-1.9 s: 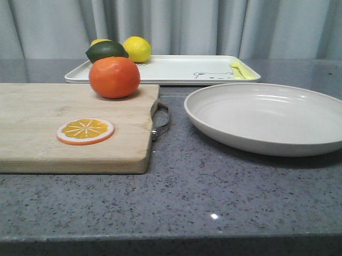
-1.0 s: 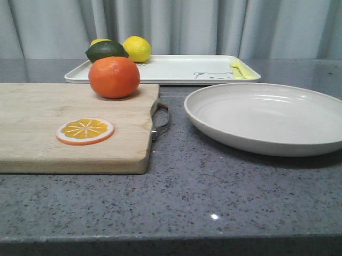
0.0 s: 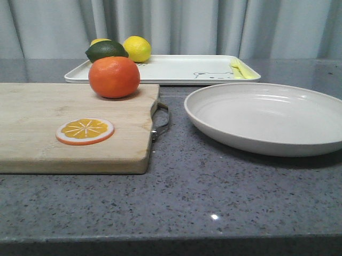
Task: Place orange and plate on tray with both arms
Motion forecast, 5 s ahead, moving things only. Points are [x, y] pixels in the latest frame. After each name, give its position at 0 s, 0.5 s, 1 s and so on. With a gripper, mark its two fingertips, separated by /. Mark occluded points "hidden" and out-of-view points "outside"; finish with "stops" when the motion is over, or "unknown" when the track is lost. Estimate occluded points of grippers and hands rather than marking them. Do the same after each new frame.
whole orange: [114, 77] [114, 77] [114, 77] [115, 78] [117, 79] [118, 79] [118, 78] [192, 46] [254, 93] [257, 101] [259, 102]
robot's left gripper: outside outside outside [86, 7]/outside [111, 55]/[144, 51] [111, 66]/[142, 64] [114, 65]/[139, 63] [184, 33]/[213, 29] [248, 78]/[282, 79] [246, 81]/[288, 83] [251, 41]/[294, 37]

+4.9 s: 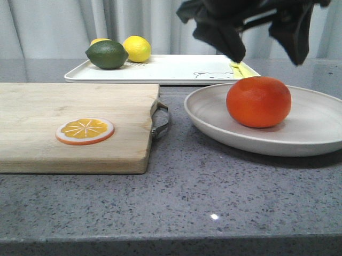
whole orange: [259, 102] [259, 102] [259, 102] [259, 102] [256, 101] [252, 100] [237, 78] [215, 43] [178, 42] [173, 51] [170, 58]
round white plate: [269, 119] [269, 119] [269, 119] [269, 119] [267, 118] [265, 116] [249, 93] [224, 55] [184, 51] [178, 58] [174, 66]
robot's left gripper: [251, 59]/[296, 57] outside outside outside outside stops
robot's right gripper: outside outside outside outside [337, 107]/outside outside [333, 80]/[336, 81] [289, 43]/[291, 44] [233, 50]/[234, 50] [222, 64]/[224, 65] [217, 64]/[227, 68]

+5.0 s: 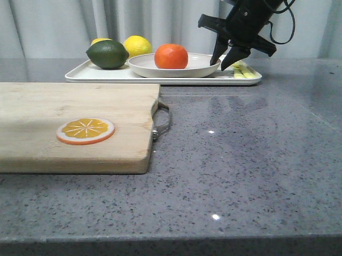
robot's right gripper: [217, 64]/[227, 68] [235, 47]/[235, 47] [257, 10]/[257, 10] outside outside outside stops

